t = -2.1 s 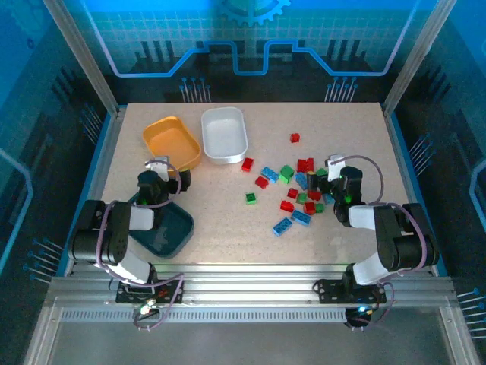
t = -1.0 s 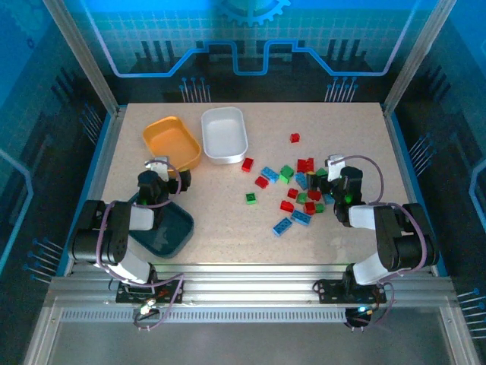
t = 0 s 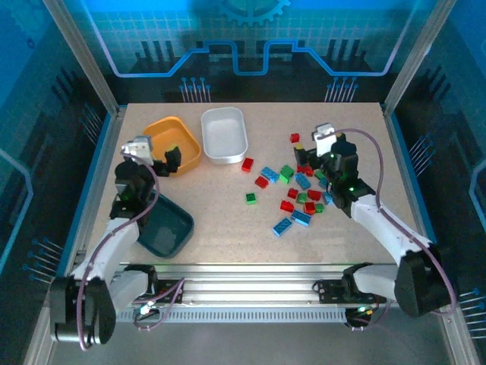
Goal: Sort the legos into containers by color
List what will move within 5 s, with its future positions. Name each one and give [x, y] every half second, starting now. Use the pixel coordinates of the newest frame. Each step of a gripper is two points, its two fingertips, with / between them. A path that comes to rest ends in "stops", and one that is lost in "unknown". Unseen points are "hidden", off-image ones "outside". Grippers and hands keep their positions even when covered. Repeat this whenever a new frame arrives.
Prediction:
orange container: [172, 145] [172, 145] [172, 145] [174, 144] [185, 136] [201, 129] [222, 125] [222, 125] [221, 126] [219, 131] [217, 133]
white container: [225, 135] [225, 135] [225, 135] [225, 135] [229, 135] [242, 132] [261, 135] stops
robot's left gripper: [145, 145]/[173, 145] [140, 148]/[157, 135] [183, 139]/[201, 129] [190, 145]/[208, 139] [204, 141]/[210, 140] [219, 132]/[223, 132] [237, 132]/[242, 132] [228, 134]/[244, 133] [222, 140]/[237, 138] [221, 148]/[236, 145] [172, 169]/[189, 156]
robot's right gripper: [301, 145]/[330, 136] [322, 149]/[347, 154] [319, 151]/[344, 158] [318, 151]/[342, 158] [317, 152]/[340, 158] [316, 152]/[339, 158] [316, 152]/[338, 158] [314, 153]/[337, 158] [314, 152]/[337, 157] [313, 153]/[336, 157] [309, 155]/[333, 158]

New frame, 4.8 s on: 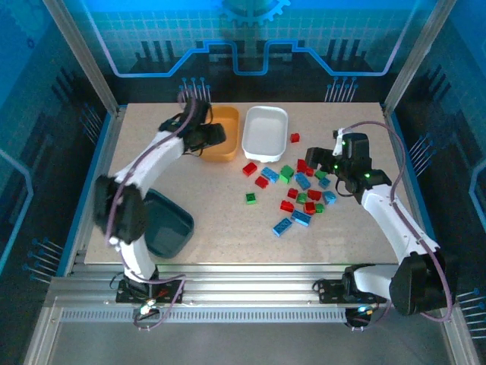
orange container: [217, 133] [217, 133] [217, 133] [217, 133] [220, 133] [225, 133] [227, 133] [229, 132] [229, 132] [231, 131] [233, 130]
white container: [265, 134] [265, 134] [265, 134] [265, 134] [267, 134] [271, 134] [272, 134] [273, 134] [273, 134] [276, 133] [278, 133]
dark teal container: [156, 223] [156, 223] [154, 217] [162, 166] [165, 147] [166, 148] [179, 147] [183, 146] [182, 146] [187, 140] [191, 136]
robot's left gripper: [202, 143]/[219, 137] [160, 200]/[174, 187] [169, 197]/[170, 196] [182, 138]/[183, 137] [174, 134]/[194, 131] [124, 141]/[138, 135] [141, 151]/[151, 147] [149, 147]/[161, 141] [161, 148]/[165, 146] [168, 137]/[170, 137] [168, 141]/[182, 138]
robot's right gripper: [311, 154]/[334, 158] [306, 155]/[330, 158] [305, 157]/[328, 159] [306, 156]/[329, 159] [305, 157]/[329, 159] [303, 158]/[326, 160] [300, 160]/[323, 162] [296, 161]/[319, 162] [295, 162]/[318, 162] [296, 157]/[319, 157] [311, 136]/[325, 142]

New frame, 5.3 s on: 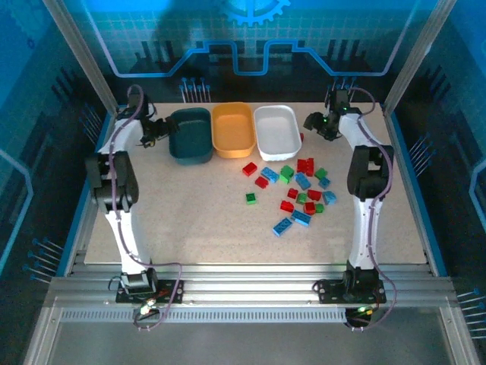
small red brick: [300, 137] [300, 139] [299, 160] [298, 167] [298, 167] [298, 167] [298, 167] hidden hidden [298, 167] [298, 167]
long red brick: [310, 167] [310, 167] [310, 167] [310, 167] [313, 166] [297, 148] [279, 144] [273, 148] stops
small green brick: [251, 198] [251, 198] [251, 198] [251, 198] [251, 198] [251, 198] [251, 198] hidden hidden [238, 135] [238, 139]
red brick: [301, 166] [301, 166] [300, 170] [297, 176] stops
robot's left gripper: [156, 140]/[175, 130] [169, 151]/[188, 140] [176, 171]/[194, 160] [182, 184]/[201, 173] [191, 186]/[209, 176] [231, 198]/[251, 194] [241, 200]/[260, 198] [243, 198]/[251, 198] [239, 134]/[246, 133] [231, 135]/[243, 132] [213, 133]/[237, 128]
robot's right gripper: [307, 127]/[320, 134] [301, 135]/[315, 140] [304, 158]/[318, 162] [307, 164]/[318, 166] [309, 163]/[314, 164] [287, 125]/[293, 125] [280, 129]/[294, 129] [291, 155]/[306, 155] [303, 183]/[317, 184] [294, 189]/[311, 190] [276, 212]/[299, 216]

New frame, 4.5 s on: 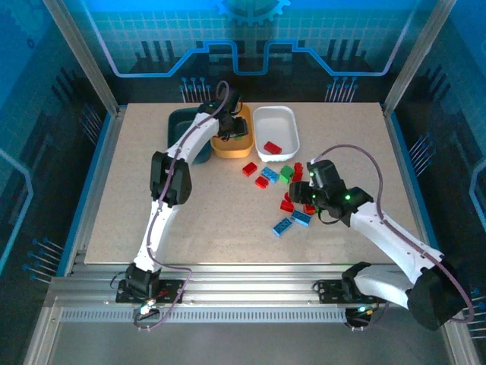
long blue brick: [283, 227] [283, 227] [278, 224] [257, 212] hidden hidden hidden hidden [198, 147] hidden [198, 147]
robot's left gripper: [231, 134]/[243, 132] [214, 133]/[238, 127] [188, 206]/[209, 199] [181, 205]/[202, 196] [173, 222]/[189, 204] [180, 222]/[194, 205] [182, 222]/[197, 206] [184, 219]/[199, 204] [206, 219]/[224, 208] [192, 166]/[210, 152] [191, 174]/[206, 155]
robot's right gripper: [294, 189]/[312, 190] [276, 212]/[300, 215] [266, 221]/[286, 227] [259, 212]/[264, 212] [201, 165]/[207, 163] [192, 145]/[197, 143] [196, 137]/[203, 134] [197, 139]/[211, 134] [272, 154]/[287, 153] [296, 163]/[312, 165] [295, 156]/[309, 157]

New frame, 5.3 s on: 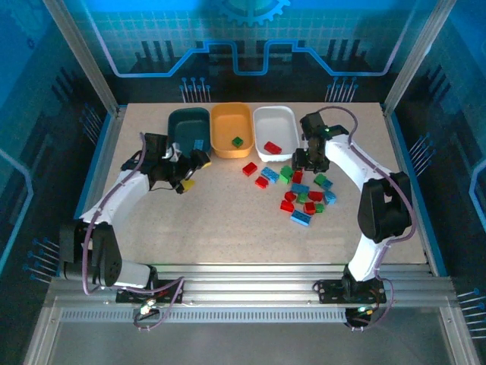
small red brick: [298, 167] hidden [298, 168] [306, 173] [308, 175] [308, 176] [292, 144] [288, 145] stops
robot's left gripper: [195, 181]/[210, 164] [212, 176]/[226, 162] [214, 176]/[228, 163] [214, 175]/[229, 163] [214, 175]/[229, 163] [214, 175]/[229, 163] [215, 176]/[229, 163] [232, 188]/[247, 177] [256, 195]/[273, 187] [286, 211]/[304, 214] [282, 218]/[306, 230]
robot's right gripper: [297, 168]/[312, 169] [294, 172]/[304, 172] [295, 163]/[304, 164] [302, 170]/[311, 170] [303, 171]/[315, 172] [306, 174]/[312, 175] [292, 139]/[297, 139] [279, 136]/[292, 137] [300, 160]/[315, 161] [326, 186]/[341, 191] [336, 184]/[354, 194]

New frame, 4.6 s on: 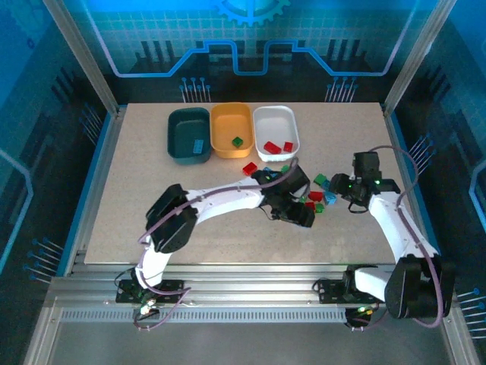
long blue brick: hidden hidden [301, 217] hidden hidden hidden hidden [188, 134] stops
robot's left gripper: [289, 219]/[307, 223] [284, 216]/[307, 228] [290, 213]/[309, 224] [290, 213]/[304, 222] [272, 194]/[288, 202] [192, 139]/[206, 134] [181, 138]/[200, 130] [180, 142]/[199, 130] [185, 156]/[203, 142] [190, 155]/[208, 142] [191, 155]/[209, 143]
robot's right gripper: [334, 186]/[349, 193] [336, 184]/[354, 194] [338, 183]/[355, 193] [338, 183]/[355, 193] [327, 182]/[344, 190] [306, 176]/[324, 180] [300, 177]/[319, 180] [280, 173]/[293, 170] [269, 182]/[282, 178] [278, 175]/[291, 171] [275, 179]/[287, 175]

